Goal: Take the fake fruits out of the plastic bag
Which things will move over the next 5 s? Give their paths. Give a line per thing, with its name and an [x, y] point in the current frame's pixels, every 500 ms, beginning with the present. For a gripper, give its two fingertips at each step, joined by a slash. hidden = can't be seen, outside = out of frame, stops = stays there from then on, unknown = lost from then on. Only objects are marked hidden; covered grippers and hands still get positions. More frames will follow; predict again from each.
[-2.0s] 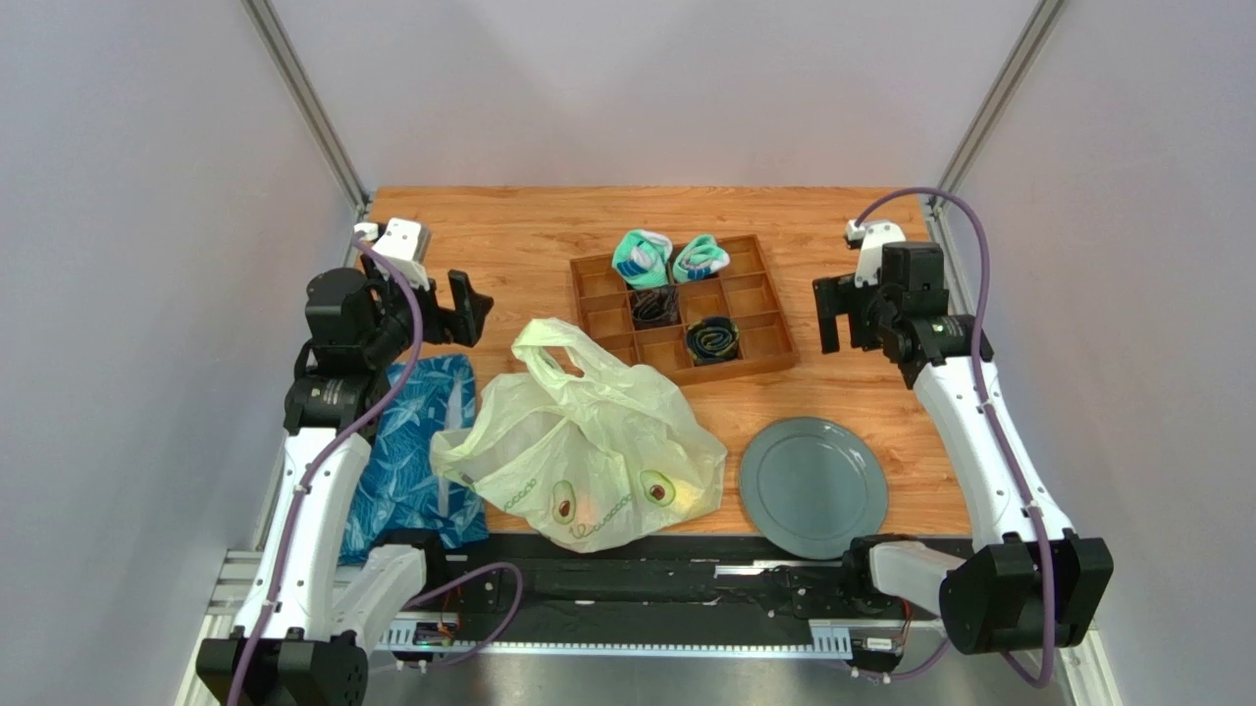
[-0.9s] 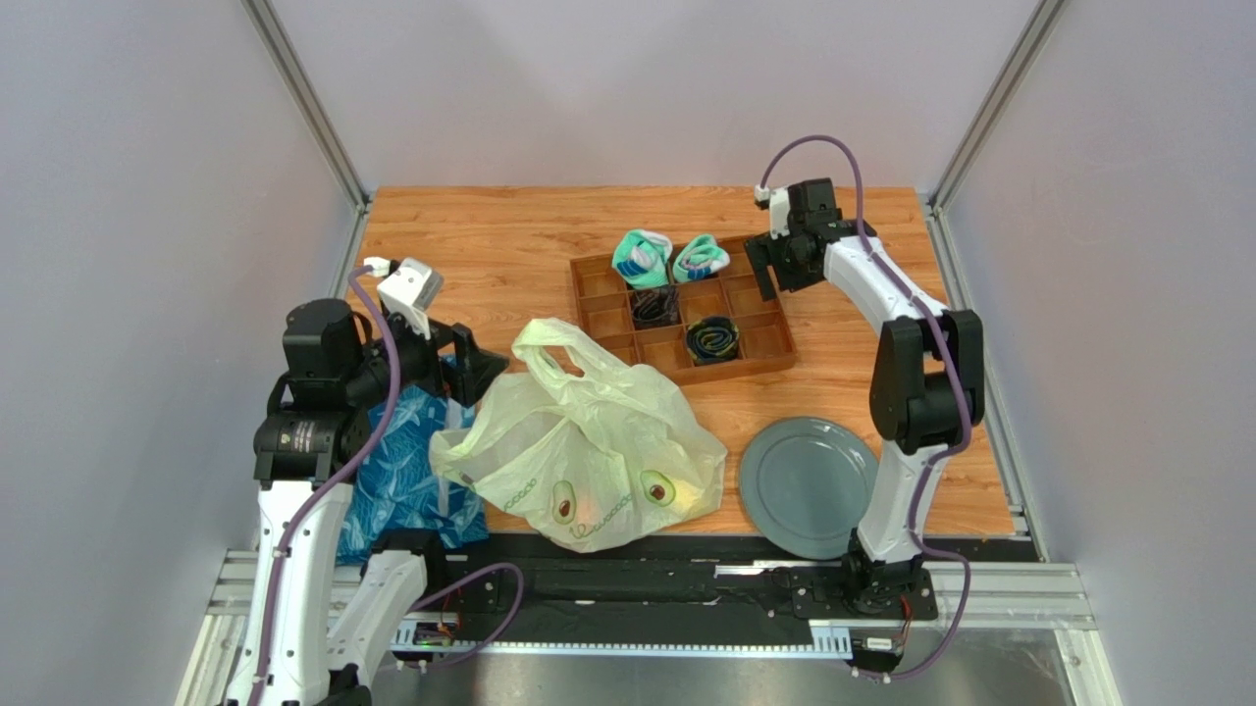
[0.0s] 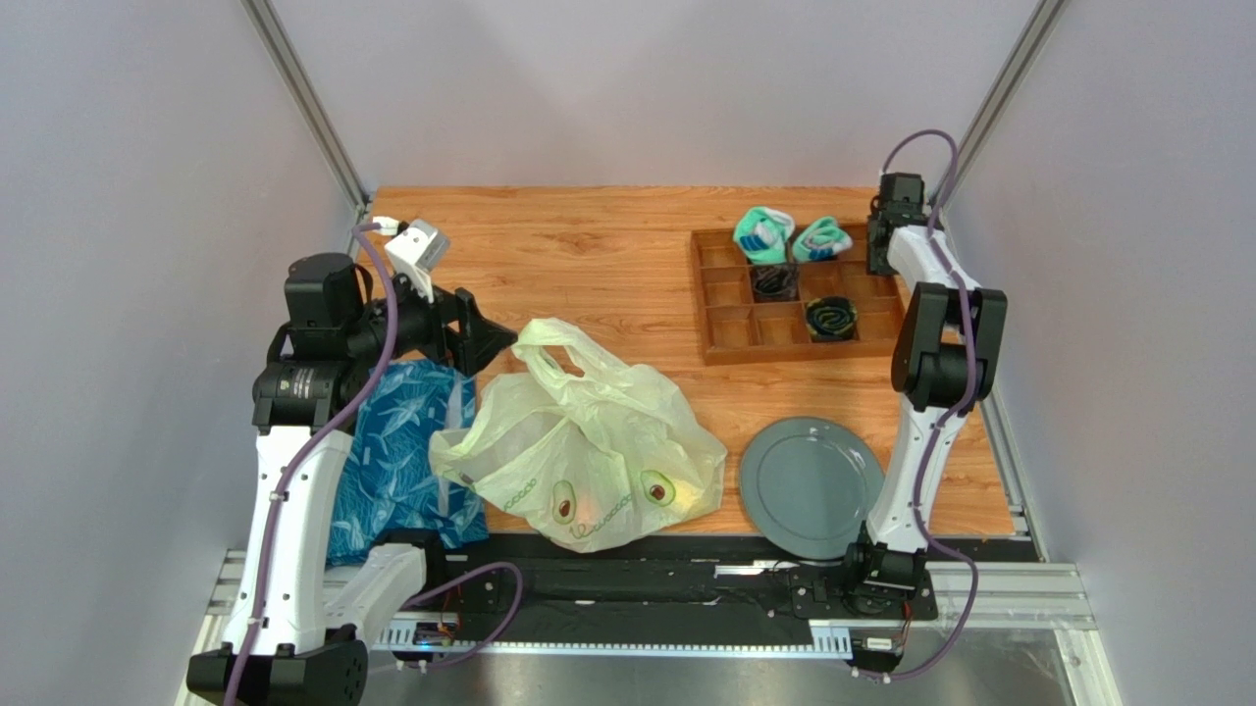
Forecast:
pale green plastic bag: [581, 443] [581, 443] [581, 443] [552, 416] [500, 358] [490, 343] stops
grey round plate: [813, 486] [813, 486] [813, 486] [813, 486] [813, 486] [813, 486] [813, 486] [760, 462] [750, 457] stops
robot's left gripper: [473, 306]/[515, 333] [468, 338]/[507, 381] [476, 388]/[498, 419] [469, 289]/[469, 289] [438, 194]/[446, 198] [429, 181]/[459, 191] [434, 198]/[463, 208] [435, 209]/[464, 219] [384, 230]/[440, 241] [385, 242]/[436, 248] [395, 229]/[434, 233]
robot's right gripper: [886, 272]/[910, 272] [836, 241]/[884, 233] [782, 380]/[811, 348] [772, 423]/[765, 387] [750, 404]/[729, 377] [781, 426]/[756, 405] [774, 442]/[764, 433] [713, 417]/[708, 412] [656, 376]/[645, 332] [557, 283]/[571, 235] [484, 303]/[512, 267]

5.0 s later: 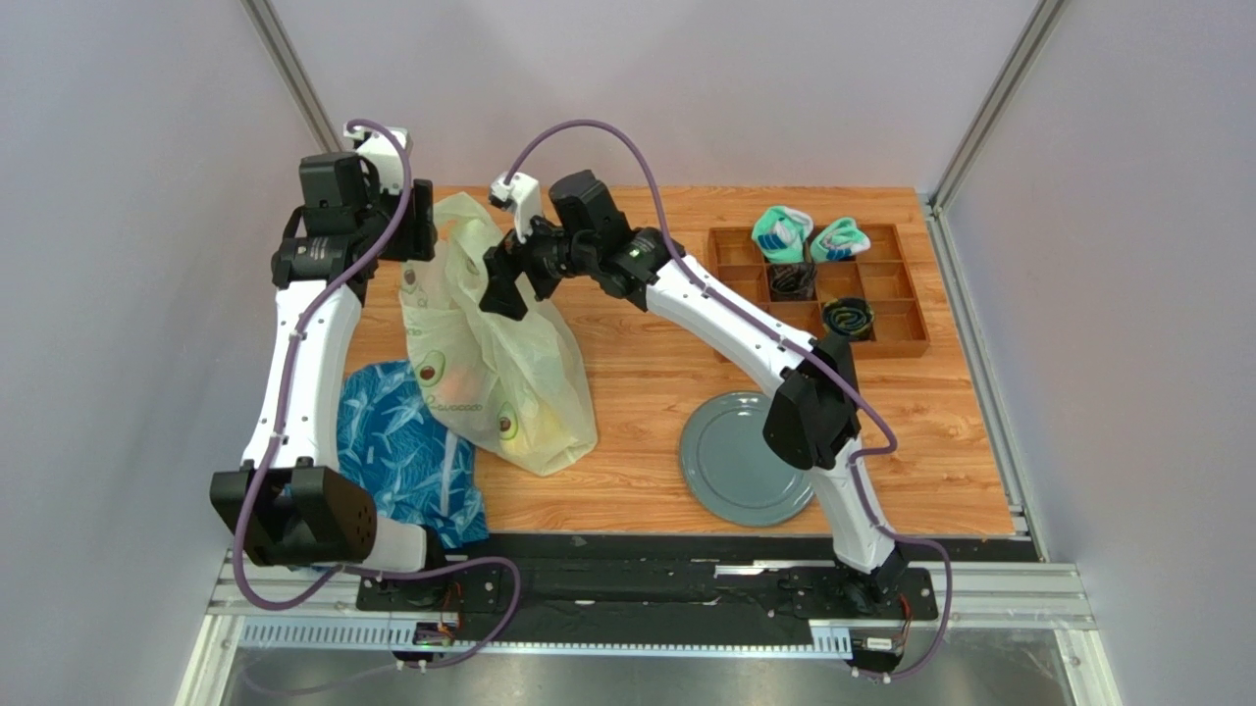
pale green plastic bag: [494, 343] [500, 343] [506, 338] [546, 206] [559, 259] [578, 326] [579, 329] [579, 329] [575, 329] stops
fake orange: hidden hidden hidden hidden [518, 277] [582, 363] [597, 371] hidden hidden [602, 364] [606, 363]
robot's left gripper: [395, 229]/[434, 233] [425, 237]/[425, 237] [438, 225]/[438, 225] [451, 79]/[451, 79] [482, 263]/[482, 263] [499, 332]/[499, 332] [507, 346]/[507, 346] [513, 332]/[513, 332] [515, 305]/[515, 305] stops
robot's right gripper: [484, 302]/[512, 267] [487, 250]/[517, 223] [508, 249]/[508, 249] [626, 85]/[626, 85] [680, 276]/[684, 267] [643, 317]/[653, 287] [614, 390]/[615, 385] [602, 386]/[603, 383] [593, 370]/[593, 369] [591, 356]/[610, 328] [587, 358]/[614, 327]

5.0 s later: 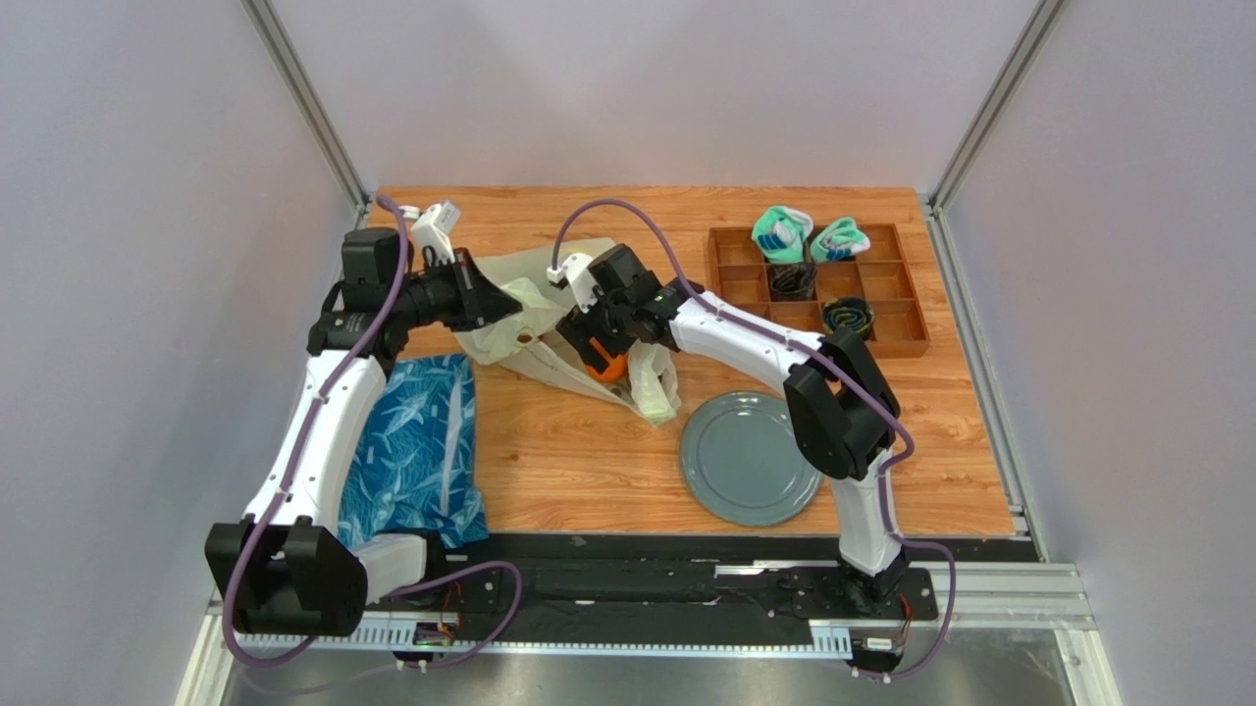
pale green plastic bag: [569, 324] [566, 324] [569, 334] [572, 335] [576, 335] [581, 335] [581, 335] [576, 337] [577, 344] [564, 352] [567, 353]
dark red fake fruit: hidden [622, 382] [637, 389] [656, 394] hidden hidden hidden [763, 428] [762, 445] stops
fake orange: [606, 363] hidden [581, 371] [586, 367] [587, 367] [589, 365] [589, 365] [590, 366] [594, 368] [602, 372] [603, 380]
robot's left gripper: [520, 305]/[520, 305] [518, 351]/[518, 351] [527, 378]/[527, 378] [529, 375]/[529, 375] [529, 360]/[529, 360] [529, 349]/[529, 349] [517, 351]/[517, 351] [519, 382]/[519, 382] [529, 403]/[529, 403] [529, 434]/[529, 434] [529, 429]/[529, 429]
robot's right gripper: [587, 359]/[614, 328] [592, 369]/[618, 341] [608, 392]/[633, 361] [634, 391]/[658, 354] [653, 401]/[669, 371] [672, 399]/[686, 363] [754, 457]/[775, 429] [710, 409]/[744, 369] [610, 416]/[625, 397] [592, 393]/[625, 373] [593, 389]/[630, 371]

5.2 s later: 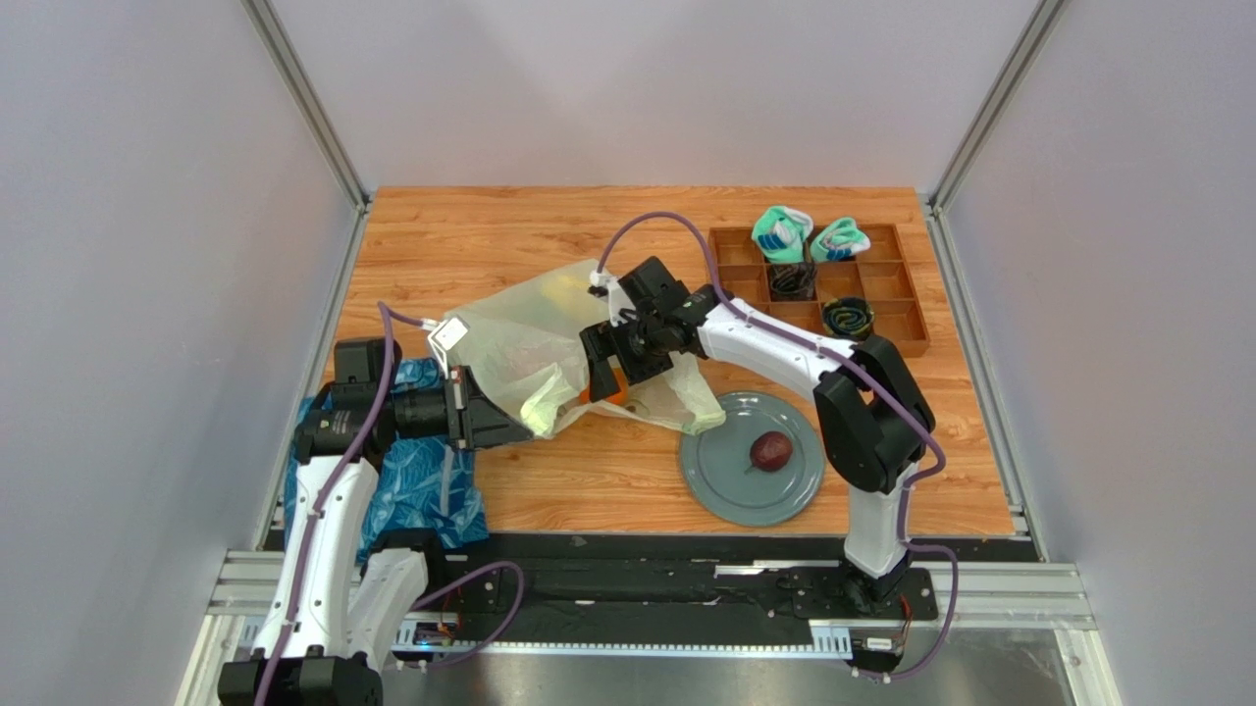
fake orange: [603, 384] [605, 394] [609, 391] [616, 390] [657, 396] [743, 408] [771, 415] stops
robot's left gripper: [532, 433]/[532, 433] [534, 445]/[534, 445] [533, 438]/[533, 438] [531, 435]/[531, 435] [531, 405]/[531, 405] [528, 384]/[528, 384] [521, 384]/[530, 381] [552, 444]/[565, 452] [562, 468]/[588, 483] [577, 438]/[605, 451] [595, 445]/[595, 445]
robot's right gripper: [594, 396]/[629, 381] [616, 407]/[653, 391] [582, 394]/[628, 378] [591, 390]/[627, 378] [619, 408]/[646, 381] [737, 394]/[770, 372] [748, 420]/[781, 400] [727, 351]/[770, 328] [675, 370]/[713, 351] [680, 390]/[718, 373] [670, 390]/[698, 370]

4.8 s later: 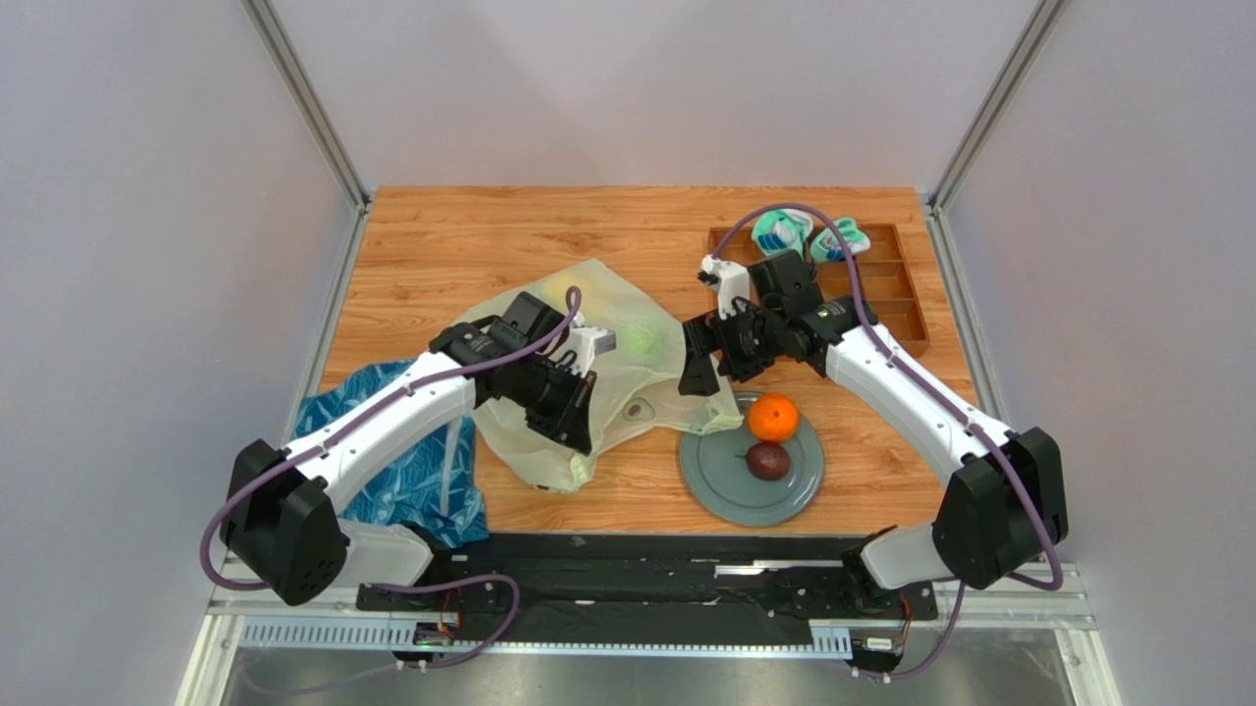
pale green plastic bag: [587, 369] [585, 355] [573, 359] [579, 368] [585, 380] [602, 410] [587, 410] [585, 408] [568, 397] [563, 394] [557, 400]
green fake apple: [638, 339] hidden hidden hidden hidden [655, 439] [664, 430] [654, 423] [626, 363] [618, 373] [612, 353]
robot's left gripper: [590, 450]/[590, 450] [586, 394]/[586, 394] [558, 411]/[558, 411] [558, 422]/[558, 422] [552, 421]/[552, 421] [547, 431]/[547, 431] [553, 426]/[553, 426] [555, 419]/[555, 419] [557, 390]/[557, 390] [548, 373]/[548, 373] [552, 317]/[573, 338]
robot's right gripper: [680, 390]/[717, 372] [637, 411]/[647, 398] [609, 383]/[631, 366] [610, 386]/[638, 362] [606, 432]/[627, 407] [625, 459]/[648, 426] [630, 438]/[660, 396] [649, 455]/[666, 423] [624, 385]/[636, 355] [625, 389]/[632, 369] [617, 369]/[623, 347]

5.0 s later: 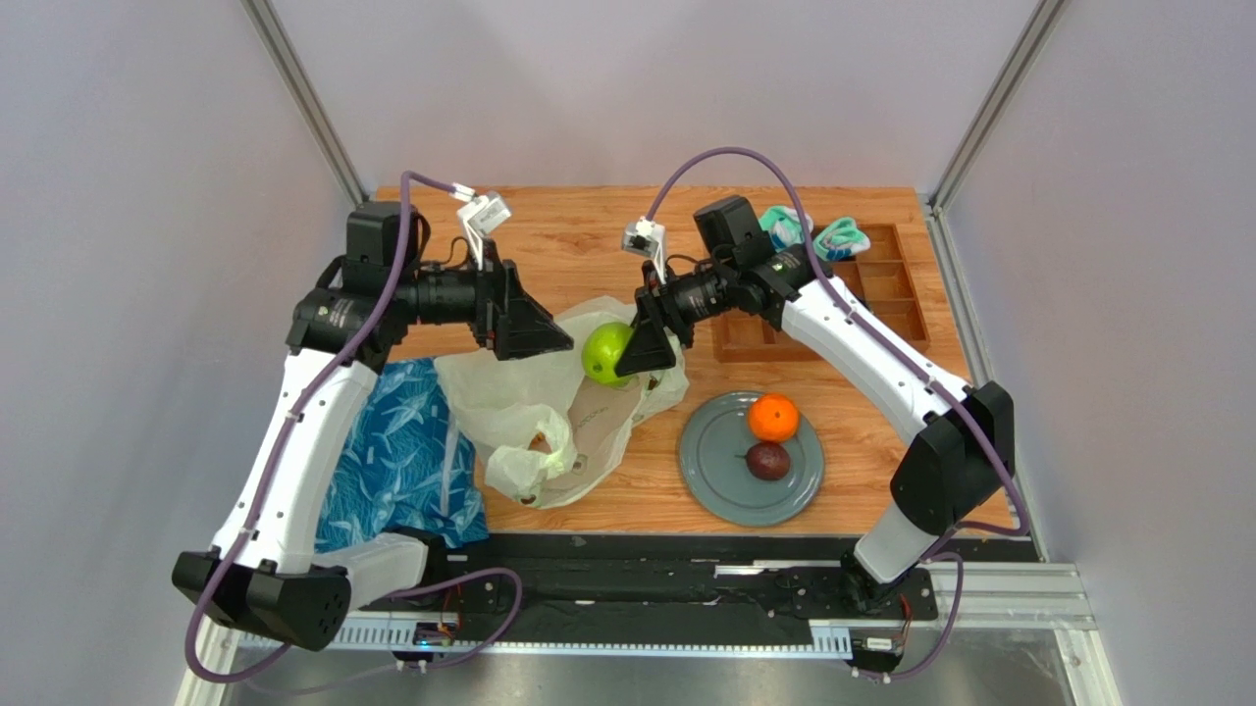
pale green plastic bag: [557, 400] [552, 406] [552, 408] [558, 412] [572, 421] [582, 431] stops
green fake apple: [612, 353] [602, 363] [600, 374] [600, 367] [594, 368] [579, 395] [589, 442] [590, 451] [584, 449] [586, 438] [608, 412]
robot's left gripper: [552, 317]/[573, 338] [590, 346]/[604, 334] [602, 359]/[608, 346] [595, 352]/[598, 337] [594, 347]/[597, 332] [595, 335]/[595, 335] [562, 324]/[566, 313] [548, 340]/[553, 333] [532, 348]/[539, 341] [528, 347]/[536, 340] [534, 333]/[540, 324]
robot's right gripper: [617, 369]/[623, 347] [608, 379]/[612, 351] [609, 388]/[614, 358] [626, 376]/[641, 327] [608, 370]/[621, 316] [586, 384]/[596, 335] [594, 396]/[604, 351] [598, 466]/[606, 431] [584, 463]/[600, 422] [579, 451]/[591, 422] [644, 390]/[661, 354]

